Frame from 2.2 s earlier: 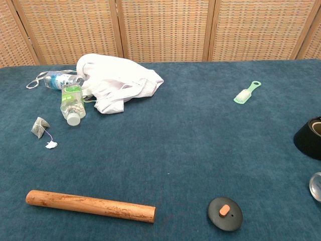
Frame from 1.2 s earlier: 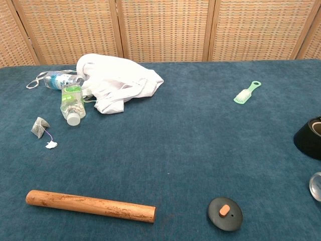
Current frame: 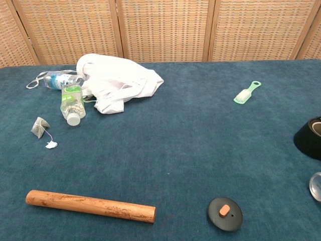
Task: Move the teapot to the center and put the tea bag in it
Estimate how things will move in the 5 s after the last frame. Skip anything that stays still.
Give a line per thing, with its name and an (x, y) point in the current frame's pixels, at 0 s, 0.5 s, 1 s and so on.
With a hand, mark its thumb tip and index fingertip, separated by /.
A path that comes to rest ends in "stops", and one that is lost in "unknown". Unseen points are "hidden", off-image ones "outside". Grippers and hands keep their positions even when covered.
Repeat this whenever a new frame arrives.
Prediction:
black teapot: (318, 137) (318, 137) (318, 137) (318, 137) (318, 137) (318, 137) (318, 134) (317, 129) (307, 124) (287, 118) (273, 119)
right robot hand: outside outside outside outside outside outside outside outside (320, 110)/(303, 77) (310, 104)/(276, 71) (302, 99)/(269, 65)

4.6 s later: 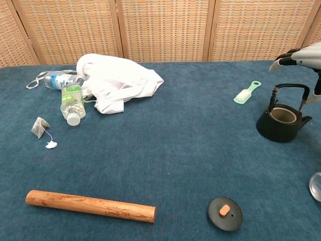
black teapot: (281, 117) (271, 119) (264, 120) (264, 120) (264, 120) (264, 120) (266, 122) (268, 124) (269, 126) (269, 129) (269, 129)
right robot hand: (304, 102)/(270, 70) (302, 98)/(269, 63) (300, 93)/(268, 62) (283, 89)/(263, 71) (256, 86)/(252, 82) (252, 92)/(251, 90) (252, 93)/(254, 93) (259, 91)/(262, 90) (271, 94)/(273, 95) (278, 108)/(280, 111) (279, 122)/(282, 122)

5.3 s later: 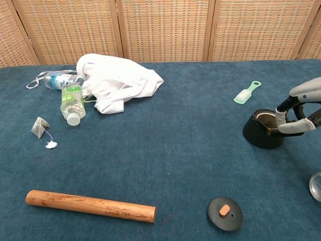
black teapot: (269, 129) (270, 129) (269, 129) (270, 129) (270, 129) (270, 130) (271, 132) (269, 131) (265, 126) (233, 117) (202, 117)
right robot hand: (279, 129)/(282, 129) (279, 138)/(282, 136) (280, 137)/(281, 132) (285, 146)/(285, 132) (284, 150)/(283, 136) (280, 156)/(281, 142) (281, 151)/(292, 139) (277, 138)/(297, 123) (269, 120)/(294, 102) (235, 107)/(260, 87) (196, 106)/(219, 84)

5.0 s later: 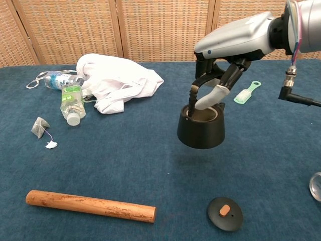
black teapot: (202, 117) (180, 120) (168, 124) (164, 129) (168, 134) (168, 134) (170, 133) (171, 134) (173, 138) stops
right robot hand: (196, 106)/(219, 84) (172, 112)/(192, 89) (159, 118)/(176, 95) (154, 125)/(170, 102) (158, 132)/(173, 110) (165, 133)/(172, 116) (174, 127)/(169, 109) (187, 126)/(181, 106) (200, 111)/(195, 94) (256, 88)/(236, 64) (305, 76)/(288, 50)

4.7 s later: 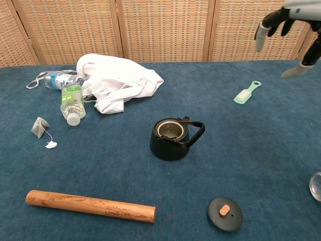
right robot hand: (282, 76)/(258, 51) (320, 75)/(307, 50) outside outside outside outside outside outside outside outside outside
left robot hand: outside (0, 113)/(5, 82) (0, 136)/(21, 116) (18, 142)/(34, 131) (34, 146)/(43, 138) (41, 150)/(48, 142) (44, 151)/(50, 144) (46, 150)/(51, 144) (48, 150)/(52, 145) (49, 148)/(53, 144) (50, 146)/(52, 143)

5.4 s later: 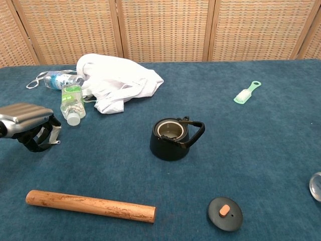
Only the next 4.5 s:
pyramid tea bag with string and tag: (41, 129) (41, 129) (41, 128) (46, 128) (71, 128) (100, 125) (107, 112) (123, 96) (145, 99) (167, 113)
left robot hand: (51, 145)/(52, 143) (51, 140)/(52, 139) (50, 130)/(50, 128) (48, 109)/(48, 106) (47, 80)/(46, 78) (55, 58)/(54, 55) (77, 40)/(77, 37) (112, 24)/(111, 21) (140, 24)/(139, 20) (152, 38)/(152, 35)

